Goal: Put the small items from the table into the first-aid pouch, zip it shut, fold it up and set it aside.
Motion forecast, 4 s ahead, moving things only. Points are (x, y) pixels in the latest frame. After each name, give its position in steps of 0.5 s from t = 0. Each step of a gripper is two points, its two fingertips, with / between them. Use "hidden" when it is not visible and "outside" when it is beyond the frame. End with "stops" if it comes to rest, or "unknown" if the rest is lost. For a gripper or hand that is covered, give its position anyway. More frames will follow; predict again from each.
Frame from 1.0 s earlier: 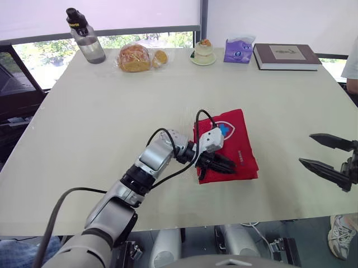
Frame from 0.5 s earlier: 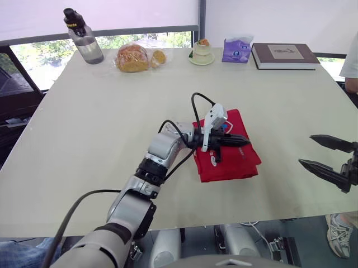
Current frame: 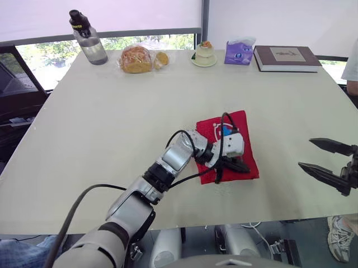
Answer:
red first-aid pouch: (227, 147) (225, 146) (224, 144) (224, 145) (223, 146) (221, 146) (218, 145) (267, 97) (286, 93)
left gripper: (250, 170)/(248, 171) (242, 142)/(240, 145) (235, 115)/(232, 118) (208, 113)/(208, 127) (182, 111)/(183, 136) (172, 110)/(174, 140) (172, 109)/(176, 141) (173, 85)/(183, 113) (167, 86)/(180, 110)
right gripper: (309, 140)/(298, 163) (310, 140)/(298, 163) (310, 139)/(299, 163) (288, 134)/(278, 154) (266, 130)/(256, 146) (247, 137)/(242, 147) (231, 152)/(233, 156) (267, 98)/(267, 103) (275, 99)/(275, 106)

